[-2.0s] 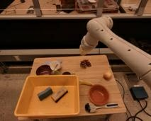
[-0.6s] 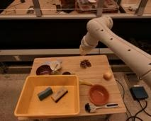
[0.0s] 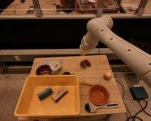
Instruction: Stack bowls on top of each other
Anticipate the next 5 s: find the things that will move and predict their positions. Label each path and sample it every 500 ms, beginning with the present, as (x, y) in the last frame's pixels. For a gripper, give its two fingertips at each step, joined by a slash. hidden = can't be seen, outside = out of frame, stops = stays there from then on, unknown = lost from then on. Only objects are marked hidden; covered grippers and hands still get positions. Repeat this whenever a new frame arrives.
robot's right gripper: (85, 53)/(80, 54) (86, 57)/(81, 57) (91, 71)/(86, 71) (99, 77)/(98, 77) (99, 77)/(98, 77) (103, 80)/(101, 79) (113, 90)/(107, 88) (113, 91)/(106, 90) (114, 90)/(107, 89) stops

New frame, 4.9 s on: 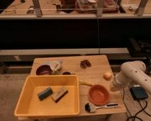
robot's right gripper: (114, 90)/(108, 89) (118, 91)/(103, 89) (119, 91)/(103, 88) (118, 91)/(102, 89) (114, 91)/(99, 88) (112, 91)/(97, 88) (111, 91)/(97, 88) (109, 91)/(95, 89) (108, 92)/(94, 89) (108, 93)/(94, 90) (107, 93)/(94, 91)

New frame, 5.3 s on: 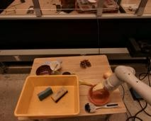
red-orange bowl: (99, 95) (95, 94) (93, 93) (96, 90) (100, 85) (105, 81) (94, 67) (85, 64) (77, 61) (68, 57) (58, 54)
robot's right gripper: (107, 93)/(93, 91) (103, 94)/(96, 92) (101, 93)/(98, 93) (103, 93)/(100, 92) (109, 91)/(106, 90) (114, 82)/(111, 82) (105, 68)/(101, 67) (96, 66)/(93, 65) (96, 66)/(93, 65) (84, 63)/(81, 61) (66, 57)/(64, 56)

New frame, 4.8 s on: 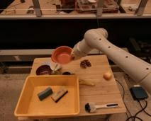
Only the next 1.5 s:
red-orange bowl: (63, 55) (51, 52) (47, 56) (44, 61)
robot's right gripper: (73, 59)/(70, 58) (60, 57)/(57, 55) (57, 60)/(54, 58) (53, 63)/(50, 62)

